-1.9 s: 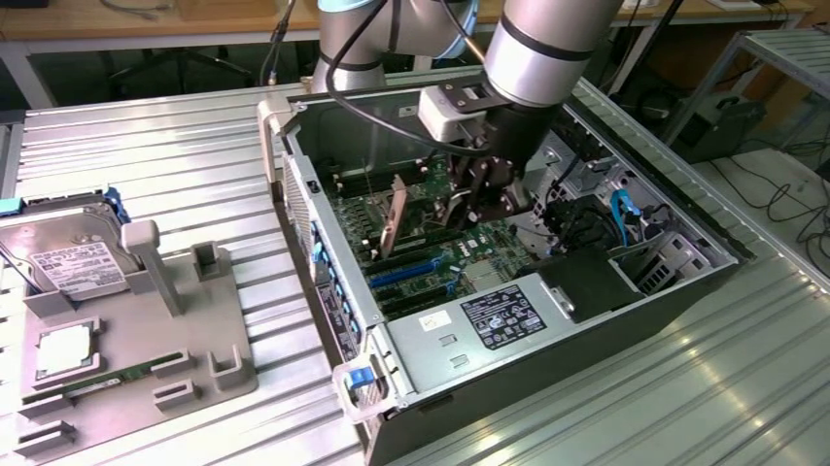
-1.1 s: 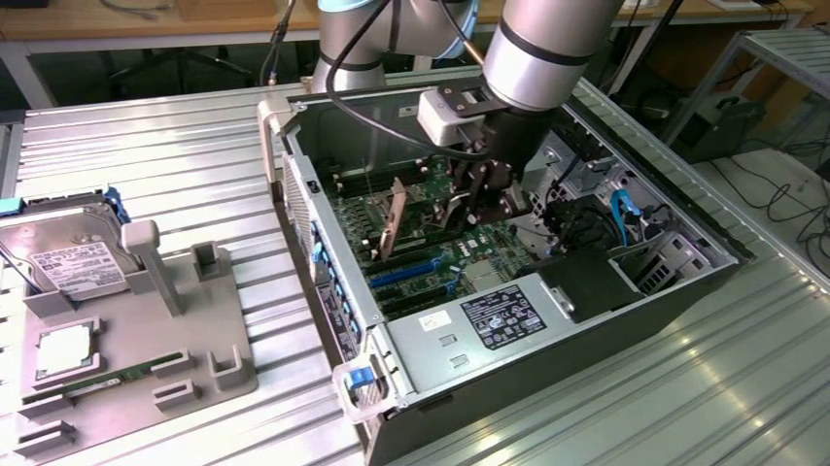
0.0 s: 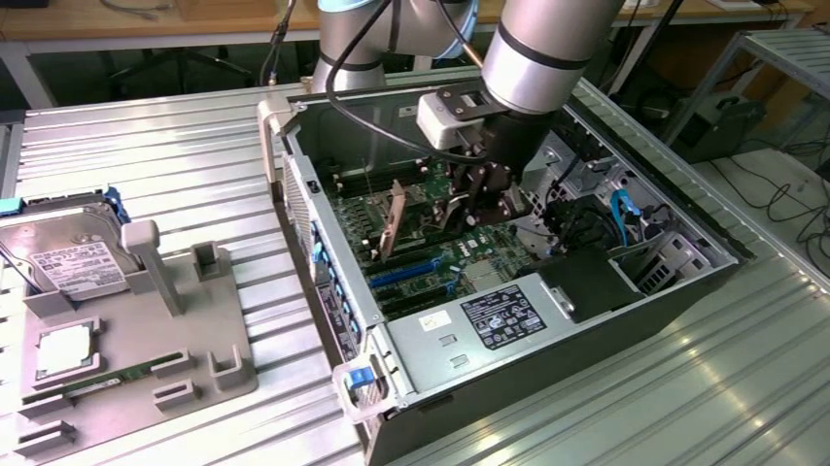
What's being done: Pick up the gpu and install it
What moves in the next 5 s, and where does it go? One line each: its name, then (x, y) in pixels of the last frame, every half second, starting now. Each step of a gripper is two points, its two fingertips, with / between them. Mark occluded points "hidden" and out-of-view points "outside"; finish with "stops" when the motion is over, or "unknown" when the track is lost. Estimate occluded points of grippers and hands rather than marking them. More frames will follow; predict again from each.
black graphics card with metal bracket: (451, 217) (450, 219) (449, 219) (447, 221) (444, 222) (442, 225) (428, 236) (414, 248) (406, 259) stops
gripper: (456, 217)/(464, 229) (456, 217)/(463, 229) (456, 218)/(463, 230) (454, 219)/(461, 231) (452, 219)/(460, 231) (451, 220)/(459, 232) (436, 231)/(442, 243) (415, 248)/(421, 260) (409, 260)/(415, 271) stops

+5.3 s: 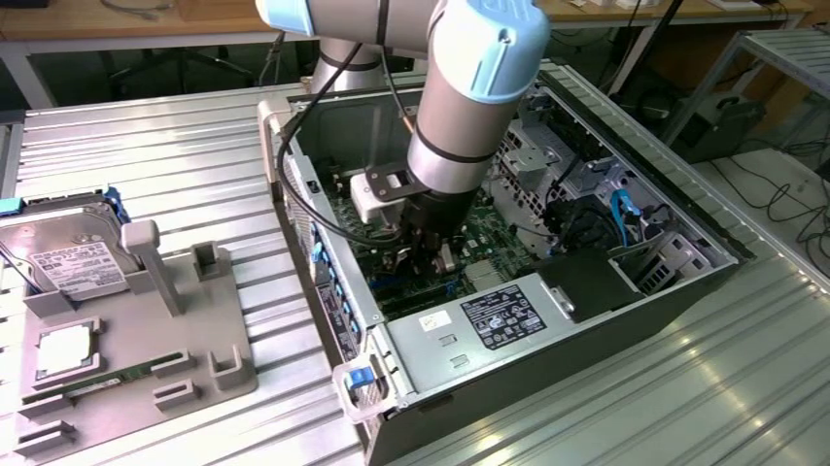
gripper: (409, 262)/(414, 274) (408, 265)/(414, 276) (407, 268)/(413, 280) (407, 268)/(413, 280) (406, 267)/(412, 279) (406, 267)/(411, 278) (406, 267)/(411, 278) (406, 266)/(411, 278) (404, 261)/(414, 281) (407, 251)/(417, 271) (411, 239)/(421, 260)

